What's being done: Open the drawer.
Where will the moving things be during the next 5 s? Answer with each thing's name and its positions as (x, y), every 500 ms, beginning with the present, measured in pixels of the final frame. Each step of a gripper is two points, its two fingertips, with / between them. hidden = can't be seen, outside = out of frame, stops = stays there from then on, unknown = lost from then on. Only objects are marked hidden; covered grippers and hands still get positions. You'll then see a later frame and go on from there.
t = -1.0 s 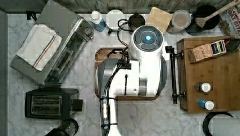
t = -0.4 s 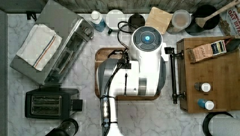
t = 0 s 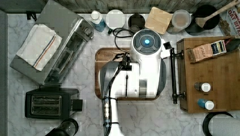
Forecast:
gripper: (149, 69)/(132, 62) (159, 68)/(141, 68) (172, 65)/(153, 65) (177, 67)/(159, 68) (180, 65)/(163, 66) (183, 70)/(166, 70) (181, 74)/(164, 74) (179, 76)/(163, 75) (178, 76)/(162, 75) (177, 75)/(162, 74) (176, 74)/(160, 73)

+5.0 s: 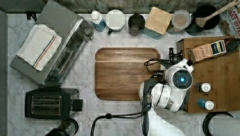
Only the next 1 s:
wooden drawer with black handle: (205, 75) (198, 75) (181, 76)
gripper: (176, 74)/(160, 73) (170, 74)/(154, 72) (150, 75)/(135, 73)

